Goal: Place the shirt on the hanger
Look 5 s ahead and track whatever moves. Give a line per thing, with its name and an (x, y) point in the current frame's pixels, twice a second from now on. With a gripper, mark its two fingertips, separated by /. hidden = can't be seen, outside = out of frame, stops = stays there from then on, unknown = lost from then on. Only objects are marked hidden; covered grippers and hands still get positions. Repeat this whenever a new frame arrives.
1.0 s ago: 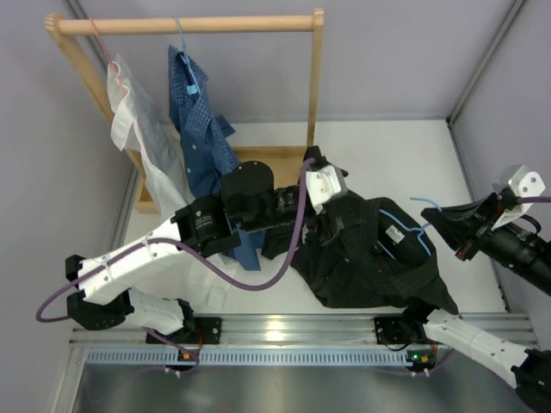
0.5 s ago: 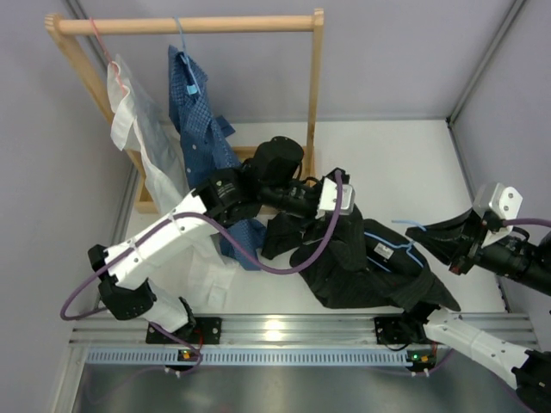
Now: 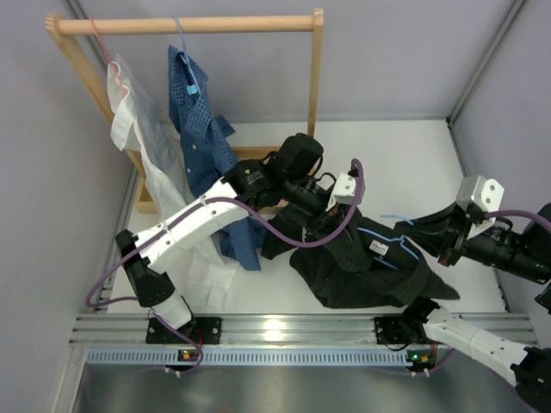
black pinstriped shirt: (357, 258) (349, 253) (343, 252) (344, 251) (357, 238) (363, 202) (339, 162) (310, 175) (298, 173) (295, 170) (297, 179)
light blue hanger: (387, 245) (369, 224) (357, 227) (353, 223) (371, 196) (381, 145) (349, 83) (303, 90) (285, 74) (284, 62) (288, 71)
robot's left gripper: (353, 238)/(353, 239) (338, 224)/(338, 225) (324, 226)/(324, 227) (321, 225)/(320, 226) (327, 160)/(327, 197) (264, 156)/(283, 185) (226, 190)/(253, 213) (203, 189)/(235, 206) (172, 186)/(207, 195) (164, 188)/(200, 195) (122, 199)/(160, 189)
robot's right gripper: (393, 225)/(393, 225) (400, 247)/(420, 215) (414, 261)/(435, 235) (387, 261)/(387, 261) (399, 248)/(399, 247) (409, 198)/(410, 197) (367, 122)/(368, 122) (316, 150)/(316, 149) (279, 124)/(280, 124) (292, 95)/(292, 95) (281, 120)/(284, 120)

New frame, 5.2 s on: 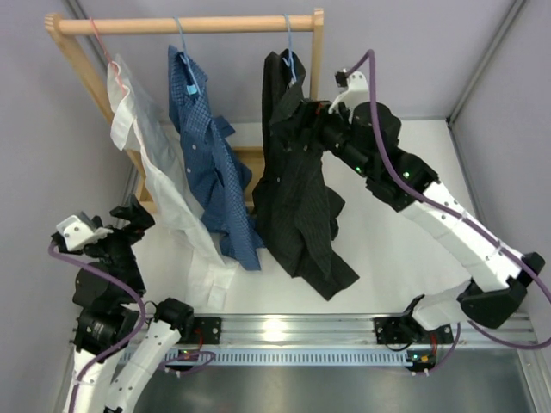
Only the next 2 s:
robot's left gripper: (98, 215)/(132, 194) (107, 221)/(144, 204) (110, 234)/(151, 229) (126, 237)/(165, 235) (127, 237)/(166, 236)
robot's right gripper: (273, 125)/(304, 121) (399, 151)/(441, 152) (440, 203)/(480, 206) (423, 211)/(464, 212) (418, 214)/(458, 214)

